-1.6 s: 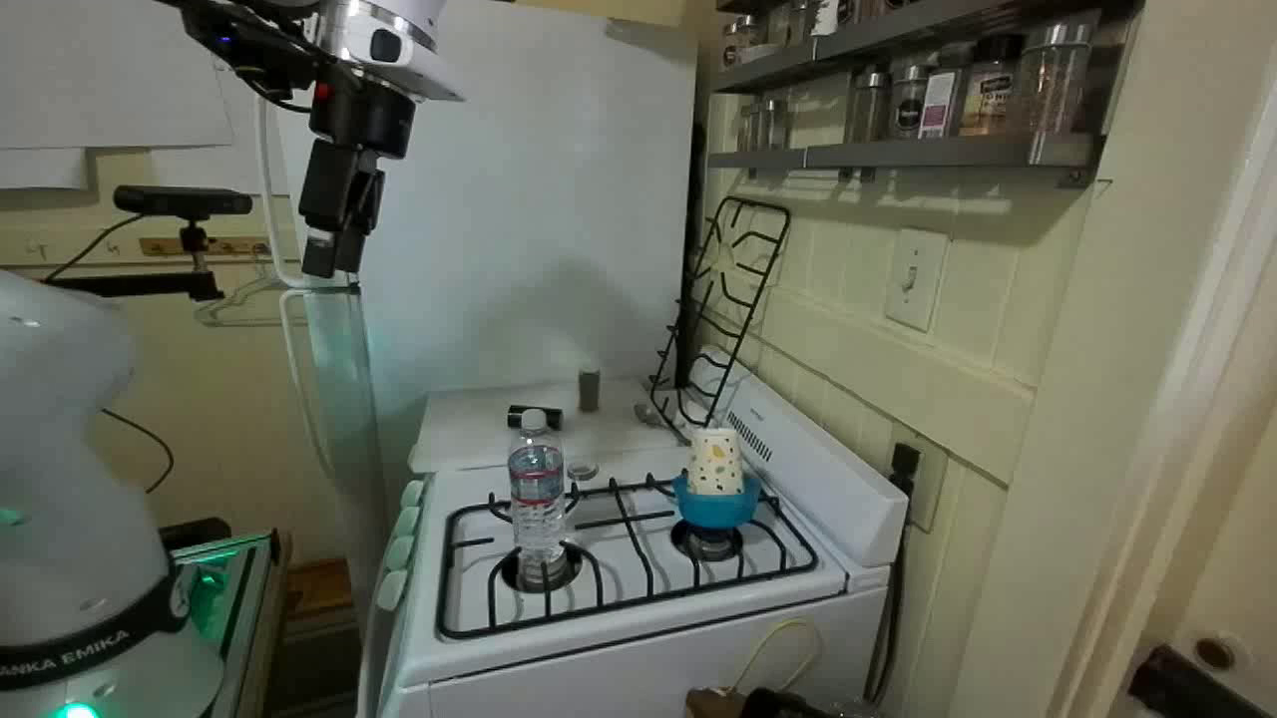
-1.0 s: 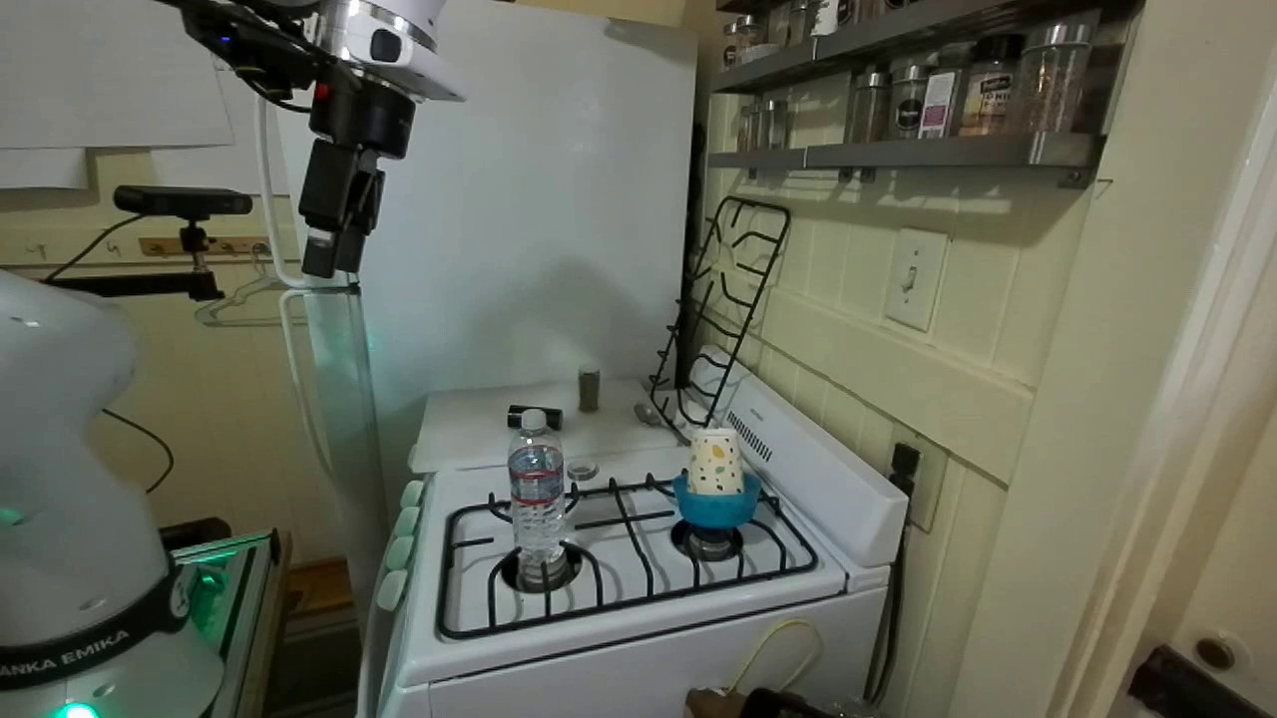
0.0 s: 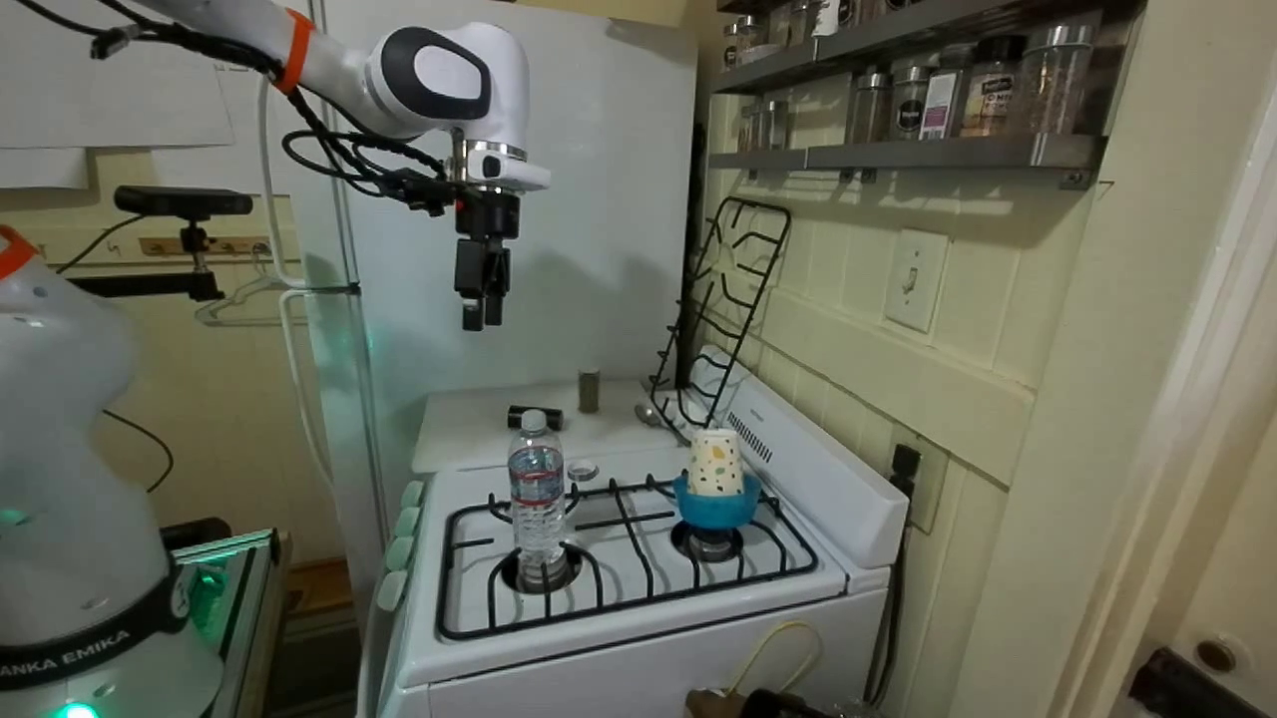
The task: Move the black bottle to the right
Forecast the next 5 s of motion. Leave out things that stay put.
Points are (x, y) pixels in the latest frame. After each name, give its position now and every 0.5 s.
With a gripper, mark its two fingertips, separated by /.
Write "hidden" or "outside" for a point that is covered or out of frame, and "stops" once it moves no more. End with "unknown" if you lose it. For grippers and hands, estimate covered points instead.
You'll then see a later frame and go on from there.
black bottle: (535, 419) (535, 419) (535, 419) (535, 419) (535, 419) (535, 419) (535, 419) (535, 418) (535, 415) (534, 408) (537, 391)
gripper: (475, 331)/(493, 326) (515, 331)/(528, 320) (545, 341)/(555, 312) (513, 396)/(529, 364) (539, 397)/(545, 367) (528, 408)/(530, 381) (531, 419)/(535, 397) (543, 426)/(545, 405) (549, 428)/(549, 414) (549, 415)/(550, 406) (554, 397)/(556, 390)

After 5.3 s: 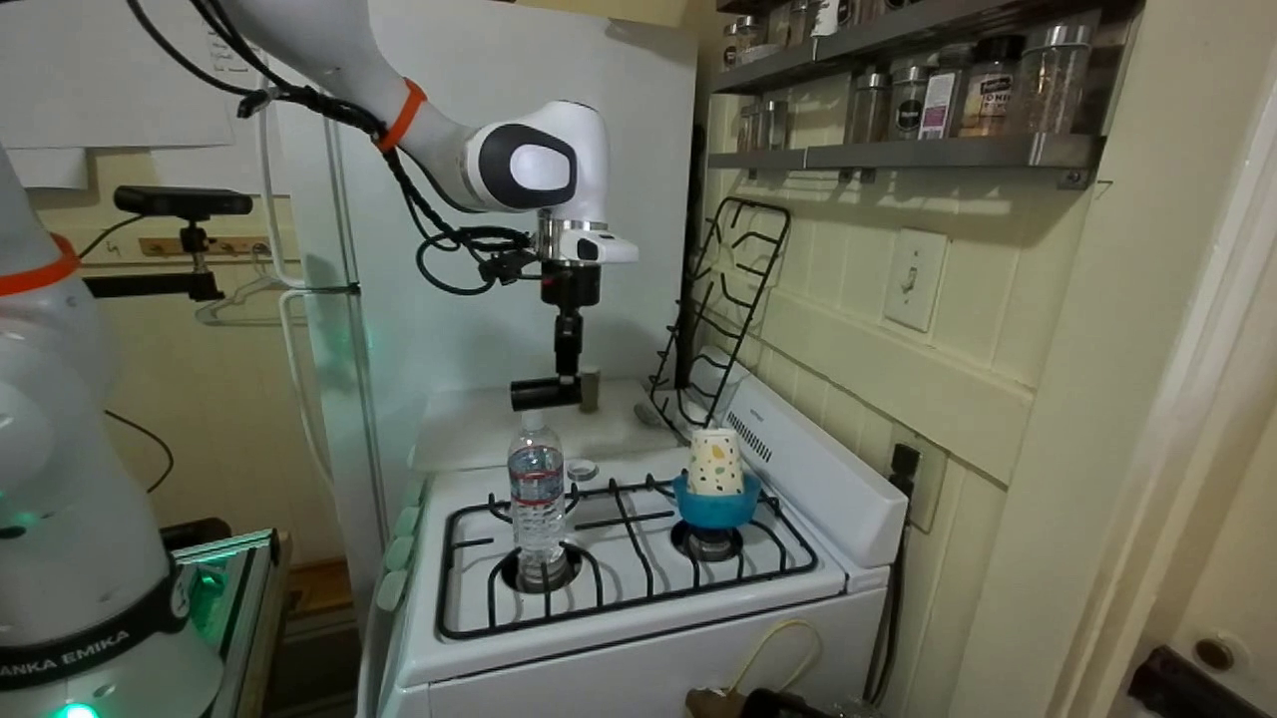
black bottle: (547, 393) (565, 385) (565, 386) (563, 386) (552, 394) (548, 440) (605, 458) (623, 453) (613, 447) (589, 457) (613, 469)
gripper: (567, 400)/(567, 391) (585, 394)/(588, 384) (577, 395)/(593, 387) (570, 395)/(589, 386) (556, 394)/(580, 386) (553, 460)/(575, 458) (636, 459)/(637, 452) (651, 450)/(644, 441) (632, 443)/(619, 431) (610, 461)/(595, 446) (636, 471)/(624, 457)

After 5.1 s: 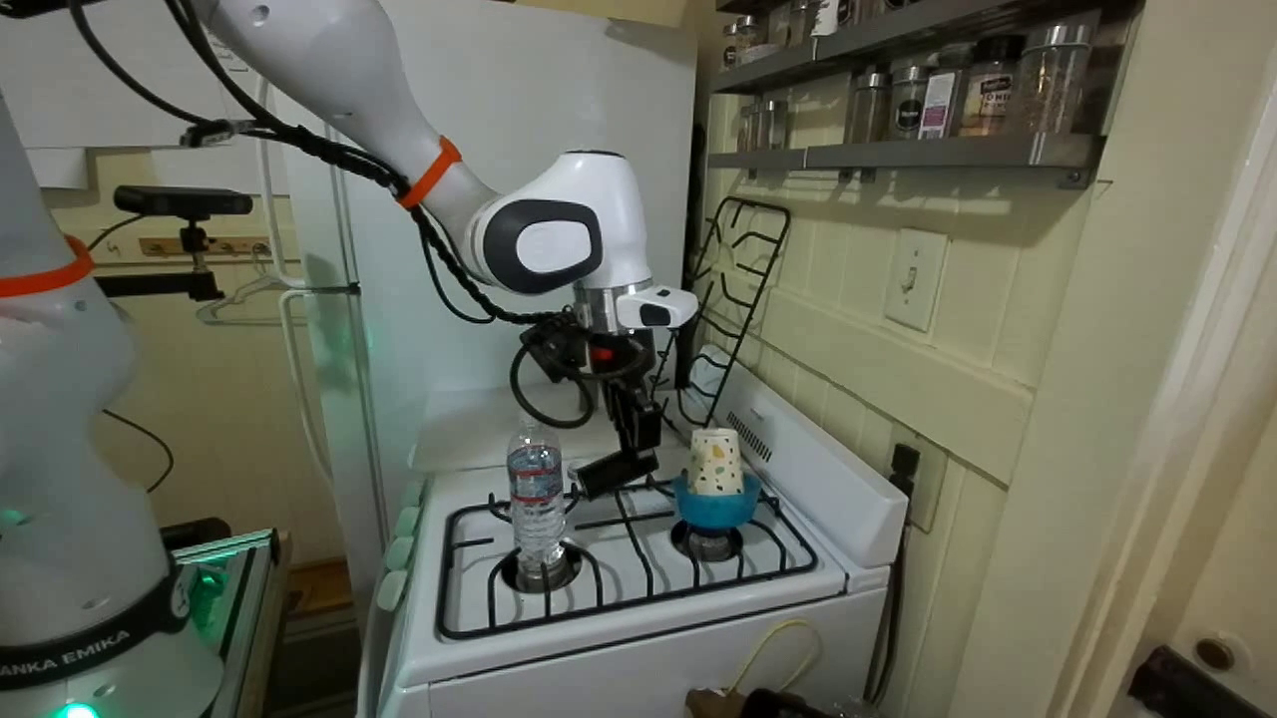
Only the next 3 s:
black bottle: (617, 471) (611, 482) (592, 508) (586, 540) (603, 533) stops
gripper: (643, 472)/(630, 459) (642, 475)/(626, 464) (614, 511)/(598, 499) (614, 541)/(600, 528) (630, 536)/(618, 523) (647, 511)/(620, 488) (671, 400)/(643, 381)

